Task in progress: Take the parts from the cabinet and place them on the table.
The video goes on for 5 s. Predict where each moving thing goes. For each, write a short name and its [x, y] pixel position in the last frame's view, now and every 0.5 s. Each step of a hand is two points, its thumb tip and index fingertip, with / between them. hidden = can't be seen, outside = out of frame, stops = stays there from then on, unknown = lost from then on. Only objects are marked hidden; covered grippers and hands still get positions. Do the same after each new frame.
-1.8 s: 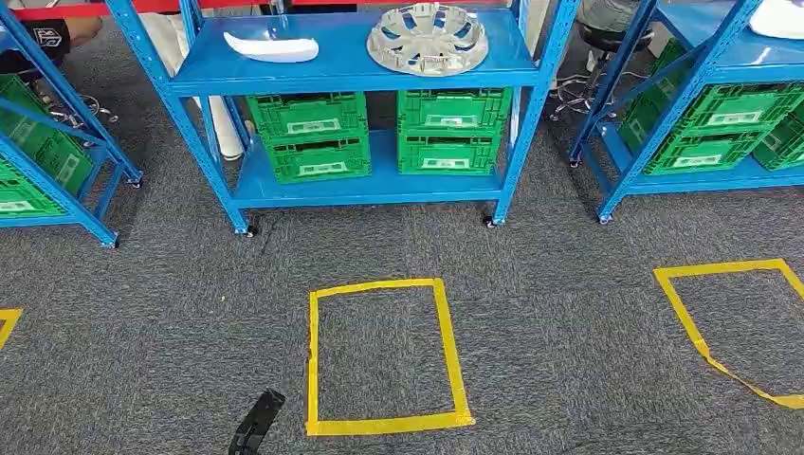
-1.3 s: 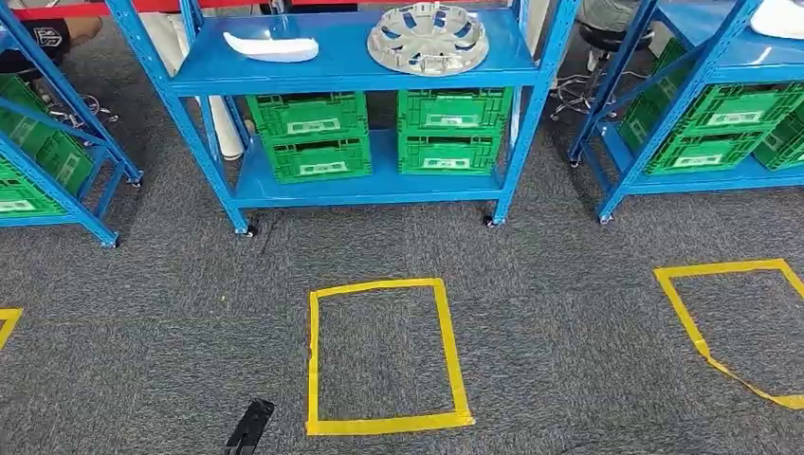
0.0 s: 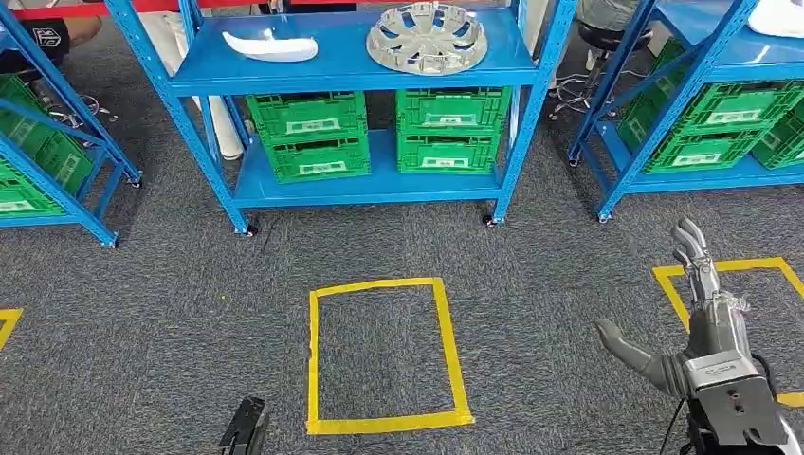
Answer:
silver wheel hubcap: [427, 39] [428, 40] [411, 43] [395, 53] [381, 68] [355, 83] [348, 94] [352, 96] [356, 101] [361, 116] [367, 133]
human hand: outside outside outside [245, 12]/[235, 24] [227, 22]/[214, 37] [195, 34]/[182, 51] [178, 39]/[165, 57] [183, 42]/[170, 61] [188, 47]/[175, 66] [192, 57]/[179, 77] [196, 69]/[182, 89]

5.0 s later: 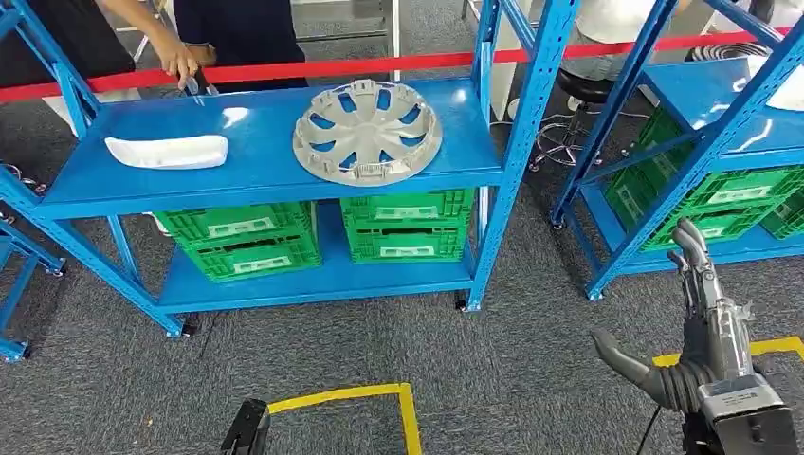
silver wheel hubcap: [367, 133] [348, 150] [362, 165] [350, 175] [365, 193] [356, 210] [362, 215] stops
right robot hand: [593, 332]/[670, 253] [592, 331]/[670, 253] [592, 332]/[668, 254] [590, 332]/[666, 254] [589, 333]/[666, 252] [582, 334]/[650, 242] [564, 339]/[611, 239] [543, 333]/[564, 227] [521, 304]/[521, 201] [509, 278]/[505, 189] [478, 275]/[457, 199]
human hand: [196, 69]/[182, 89] [170, 85]/[156, 106] [180, 92]/[166, 113] [161, 102]/[141, 120] [169, 109]/[147, 126] [154, 127]/[131, 144] [157, 128]/[134, 145] stops

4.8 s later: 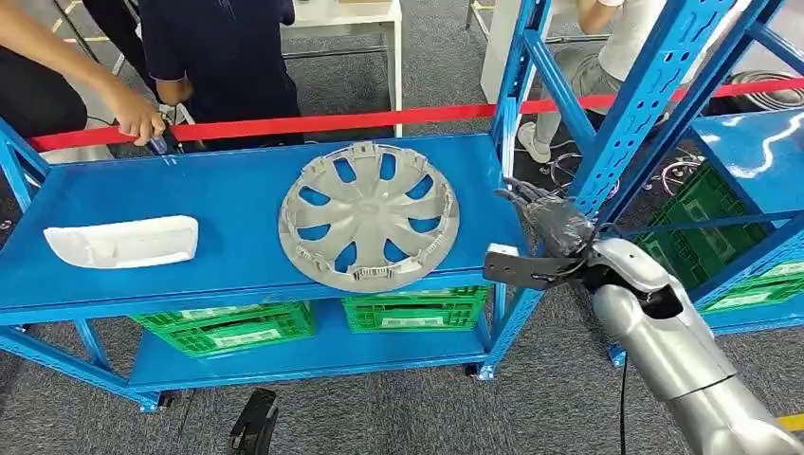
right robot hand: [505, 273]/[498, 192] [442, 282]/[411, 212] [397, 295]/[360, 239] [391, 307]/[358, 260] [410, 313]/[388, 267] [411, 311]/[391, 260] [406, 295]/[391, 230] [406, 271]/[400, 210] [403, 272]/[404, 220] [396, 278]/[394, 230] [394, 290]/[385, 246]

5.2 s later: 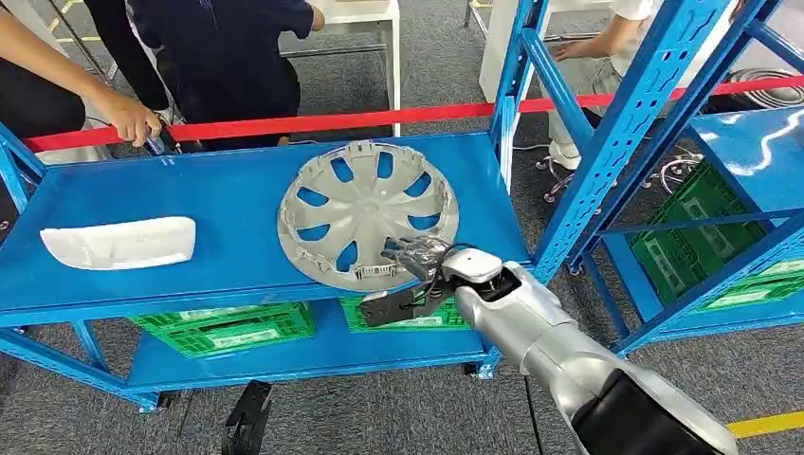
silver wheel hubcap: [366, 217] [375, 221] [384, 225] [411, 216] [423, 180] [396, 116] [326, 86] [247, 110] [220, 128] [212, 121] [207, 107]
left robot hand: [274, 453]/[263, 382] [273, 453]/[262, 381] [273, 453]/[262, 380] [271, 453]/[260, 378] [271, 452]/[259, 377] [270, 453]/[259, 378] [269, 453]/[257, 379] [268, 453]/[253, 388] [283, 430]/[254, 392] [286, 436]/[251, 395] [285, 452]/[247, 398]
right robot hand: [393, 294]/[382, 253] [399, 293]/[391, 256] [405, 291]/[401, 260] [413, 276]/[412, 249] [413, 240]/[414, 215] [399, 196]/[402, 170] [363, 199]/[360, 172] [327, 249]/[319, 220] [318, 272]/[307, 242] [326, 274]/[316, 241] [337, 273]/[330, 235]

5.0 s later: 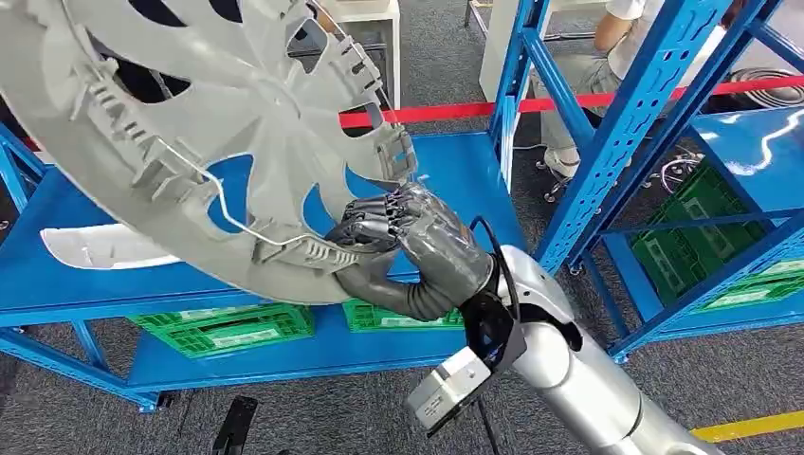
silver wheel hubcap: [207, 107] [327, 89] [391, 90] [371, 114] [360, 122] [357, 126] [352, 128] [347, 128] [342, 129] [340, 129] [335, 129]
left robot hand: [285, 452]/[247, 398] [277, 453]/[252, 396] [282, 450]/[259, 391] [298, 443]/[265, 385] [299, 441]/[267, 383] [300, 437]/[268, 379] [300, 436]/[266, 379] [299, 439]/[263, 382] stops
right robot hand: [337, 273]/[330, 235] [415, 232]/[425, 192] [467, 218]/[486, 177] [469, 236]/[486, 197] [463, 238]/[479, 201] [462, 240]/[478, 204] [459, 241]/[475, 205] [454, 241]/[470, 206] [448, 241]/[465, 207] stops
human hand: outside outside [158, 127]/[135, 146] [158, 125]/[131, 143] [160, 122]/[124, 139] [159, 118]/[120, 130] [159, 110]/[124, 119] [161, 98]/[134, 107] [162, 85]/[143, 96] [177, 54]/[157, 63] [181, 45]/[163, 54]

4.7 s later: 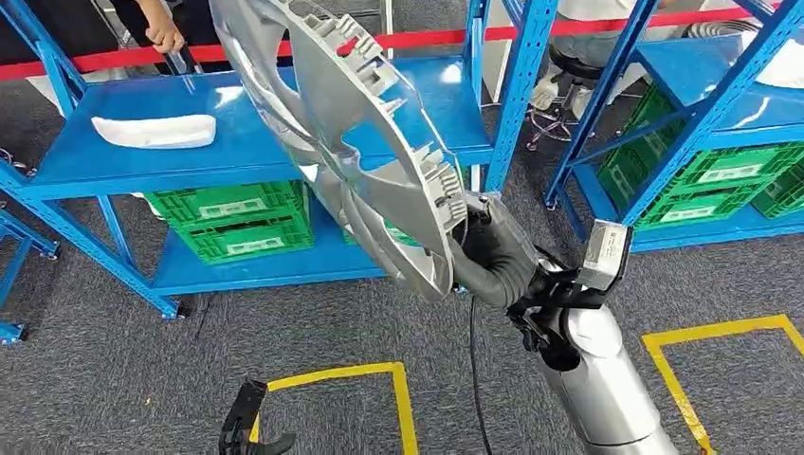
silver wheel hubcap: [339, 129] [332, 129] [328, 132] [293, 141] [314, 150] [318, 130] [321, 122] [324, 122] [327, 121] [327, 121] [314, 123]
left robot hand: [294, 435]/[258, 381] [295, 445]/[259, 388] [288, 442]/[250, 387] [275, 450]/[231, 401] [261, 453]/[217, 405] [260, 453]/[216, 405] [263, 447]/[219, 399] [266, 444]/[223, 396] [268, 446]/[225, 397] [268, 448]/[225, 400] [264, 452]/[221, 405]
right robot hand: [447, 241]/[464, 206] [441, 240]/[457, 205] [437, 240]/[454, 206] [416, 240]/[431, 205] [426, 241]/[441, 207] [424, 233]/[439, 200] [426, 230]/[441, 197] [426, 230]/[443, 197] [425, 230]/[442, 197] [423, 230]/[440, 197] [417, 231]/[433, 197]
human hand: [183, 44]/[163, 53] [180, 47]/[162, 55] [190, 39]/[172, 49] [175, 43]/[160, 53] [190, 31]/[173, 43] [167, 39]/[150, 49] [115, 54]/[96, 65] [87, 63]/[67, 74] [87, 64]/[67, 75] [87, 64]/[68, 75] outside

